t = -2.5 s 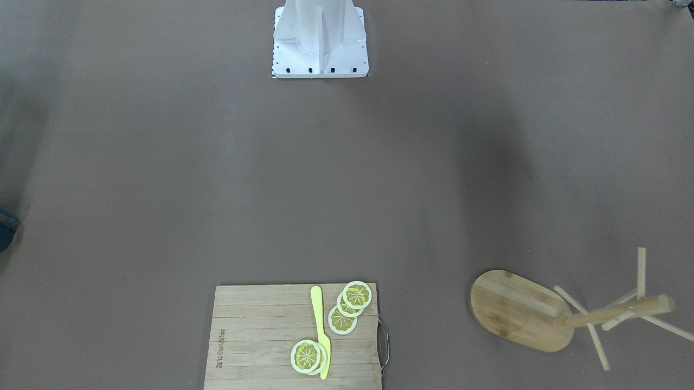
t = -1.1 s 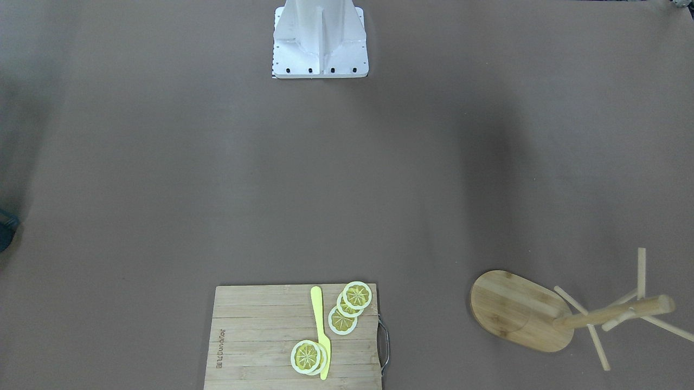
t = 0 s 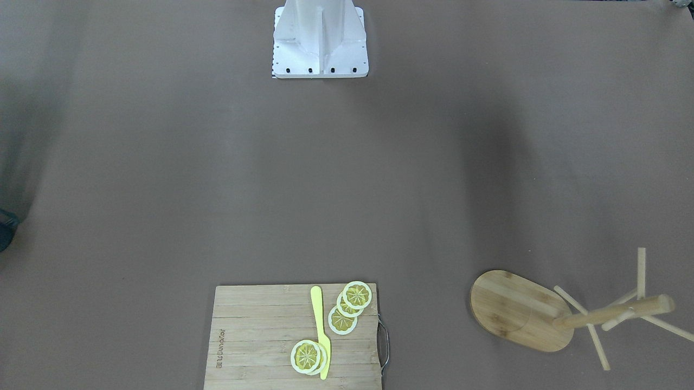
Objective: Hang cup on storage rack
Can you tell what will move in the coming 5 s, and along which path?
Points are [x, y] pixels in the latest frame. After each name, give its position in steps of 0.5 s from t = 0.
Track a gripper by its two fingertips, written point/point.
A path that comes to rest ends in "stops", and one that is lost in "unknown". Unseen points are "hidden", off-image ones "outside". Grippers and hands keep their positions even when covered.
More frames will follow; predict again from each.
blue mug: [1, 230] [2, 237] [3, 245] [21, 247] [63, 241] [154, 213] [245, 184] [320, 161] stops
robot's left gripper: outside outside outside outside outside outside outside outside outside outside outside/[657, 185]
robot's right gripper: outside outside outside outside [45, 251]/[43, 252] [197, 215]/[195, 215] [281, 178]/[279, 178] [301, 163]/[300, 163] [305, 159]/[302, 159] [312, 156]/[298, 158] [306, 157]/[267, 162]

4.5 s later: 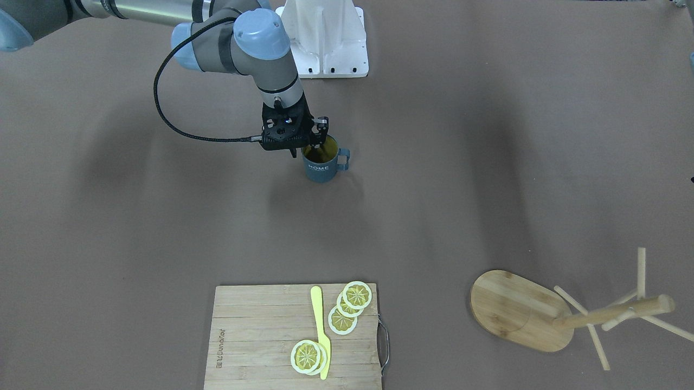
robot's left gripper: outside outside/[657, 185] [633, 199]/[594, 174] [549, 202]/[517, 167] [454, 190]/[434, 152] [412, 189]/[401, 151] [397, 181]/[387, 144] [377, 177]/[369, 142] [369, 175]/[362, 141] [360, 174]/[354, 142] [351, 166]/[347, 137]
robot's right gripper: [312, 156]/[298, 158] [306, 157]/[267, 162] [242, 175]/[199, 177] [160, 194]/[115, 193] [45, 191]/outside outside outside outside outside outside outside

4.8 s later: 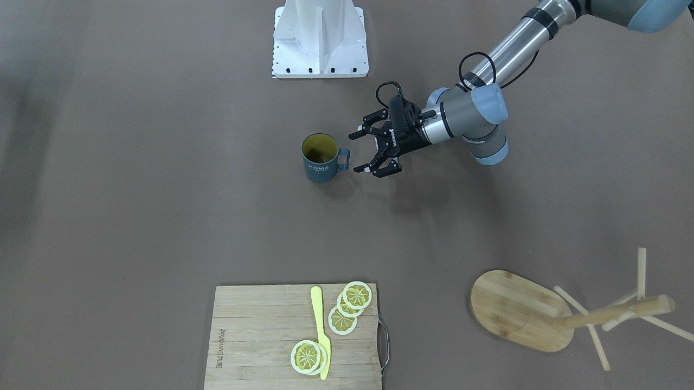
blue mug: [321, 158] [321, 158] [321, 158] [321, 157] [331, 167] [353, 190] [375, 212] [421, 233] [467, 253] [510, 282] [553, 312]
robot's left gripper: [355, 169]/[350, 139] [346, 167]/[342, 139] [343, 167]/[340, 146] [345, 165]/[342, 151] [343, 160]/[341, 152] [350, 167]/[347, 159] [392, 198]/[386, 191] [430, 211]/[426, 205] [481, 226]/[481, 223] [522, 252]/[527, 252] [544, 276]/[553, 278]

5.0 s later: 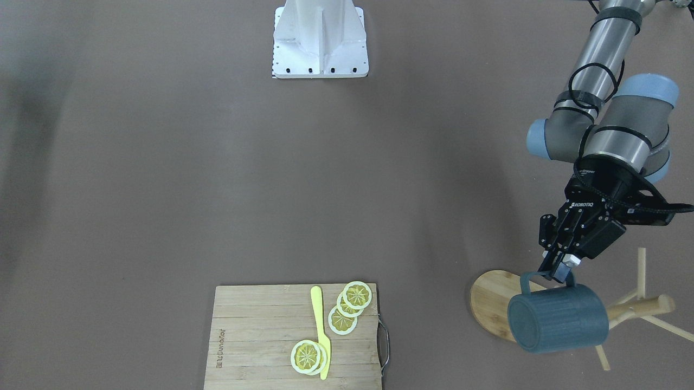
blue mug: [557, 315] [576, 322] [590, 324] [605, 321] [615, 322] [616, 331] [618, 339] [618, 343] [614, 341] [612, 339] [610, 336]
robot's left gripper: [546, 277]/[555, 279] [564, 284]/[576, 287] [576, 287]/[590, 290] [591, 285]/[605, 288] [600, 281]/[614, 284] [598, 281]/[612, 284] [579, 259]/[640, 269] [602, 218]/[647, 213] [648, 215]/[650, 202] outside/[685, 210] outside

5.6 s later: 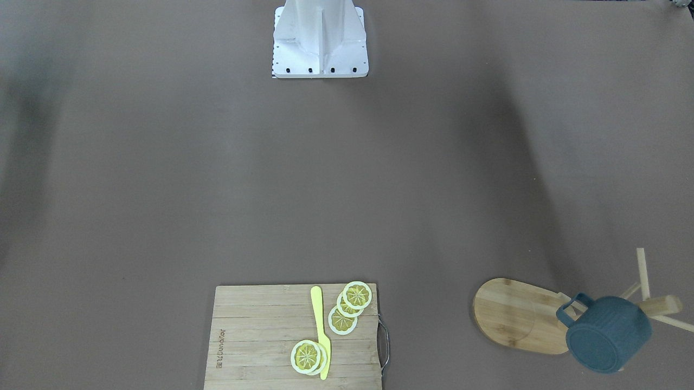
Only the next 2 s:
robot's left gripper: outside outside outside outside outside/[683, 122]

